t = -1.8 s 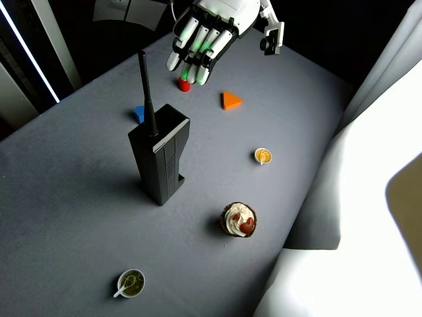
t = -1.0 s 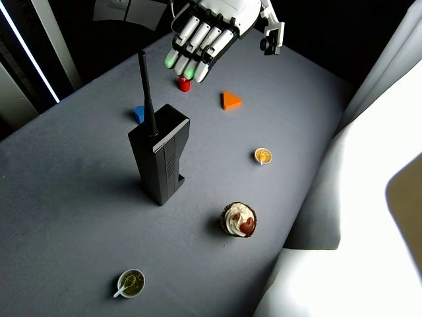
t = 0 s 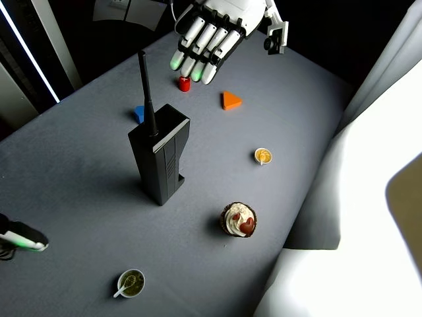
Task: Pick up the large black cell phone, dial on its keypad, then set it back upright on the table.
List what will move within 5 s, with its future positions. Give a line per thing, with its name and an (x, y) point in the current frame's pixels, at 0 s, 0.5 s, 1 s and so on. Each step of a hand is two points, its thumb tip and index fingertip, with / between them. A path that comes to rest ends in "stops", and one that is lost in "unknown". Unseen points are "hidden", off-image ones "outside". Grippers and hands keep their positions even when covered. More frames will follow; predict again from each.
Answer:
large black cell phone: (160, 149) (160, 149) (160, 149) (160, 149) (160, 149) (160, 149) (160, 149) (160, 149) (157, 147) (155, 146) (163, 124)
left robot hand: (0, 132)/(47, 242) (40, 124)/(95, 232) (75, 119)/(131, 222) (98, 120)/(153, 211) (116, 116)/(173, 199) (128, 109)/(189, 190) (136, 106)/(198, 184) (144, 106)/(206, 179) (150, 109)/(194, 146) (151, 110)/(189, 133) (155, 86)/(204, 104)
right robot hand: (179, 30)/(173, 69) (180, 31)/(175, 69) (180, 31)/(175, 68) (180, 31)/(175, 68) (180, 30)/(174, 68) (180, 30)/(174, 67) (180, 29)/(175, 66) (179, 28)/(174, 66) (179, 28)/(174, 66) (179, 28)/(173, 67) (174, 22)/(168, 61)

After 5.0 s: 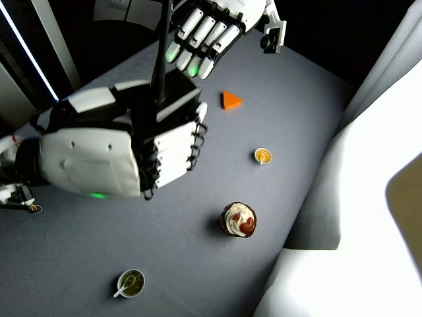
large black cell phone: (163, 124) (171, 108) (177, 97) (180, 91) (180, 92) (181, 92) (179, 94) (180, 87) (183, 97) (179, 114) (171, 126)
left robot hand: (155, 86)/(204, 104) (161, 66)/(214, 82) (164, 53)/(220, 68) (166, 46)/(223, 59) (165, 47)/(224, 60) (166, 48)/(224, 61) (164, 48)/(223, 61) (162, 40)/(224, 50) (166, 52)/(226, 60) (163, 77)/(219, 85) (157, 92)/(209, 100)
right robot hand: (174, 22)/(168, 61) (170, 25)/(157, 59) (192, 42)/(194, 71) (204, 55)/(214, 80) (200, 59)/(207, 84) (209, 56)/(218, 81) (199, 56)/(206, 83) (188, 48)/(189, 75) (177, 32)/(166, 55) (171, 30)/(168, 60) (167, 23)/(164, 59)

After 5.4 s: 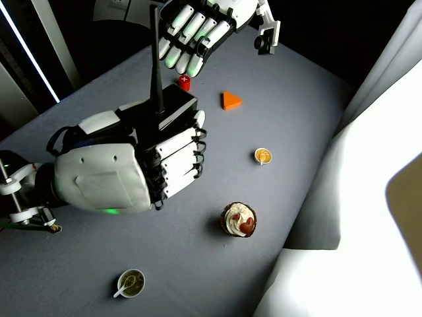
large black cell phone: (166, 135) (157, 147) (150, 158) (145, 162) (143, 160) (142, 158) (141, 157) (141, 157) (140, 156) (139, 154) (137, 153)
left robot hand: (152, 104)/(201, 112) (145, 115)/(192, 125) (137, 125)/(184, 137) (131, 129)/(179, 143) (129, 127)/(177, 141) (128, 126)/(176, 138) (126, 120)/(181, 142) (123, 111)/(191, 149) (106, 96)/(194, 159) (70, 98)/(172, 186) (49, 124)/(145, 216)
right robot hand: (164, 18)/(160, 58) (166, 18)/(160, 56) (168, 18)/(160, 54) (169, 18)/(160, 54) (170, 19)/(162, 54) (170, 18)/(162, 54) (170, 18)/(162, 53) (170, 17)/(162, 53) (170, 17)/(161, 52) (169, 15)/(159, 50) (168, 13)/(159, 49)

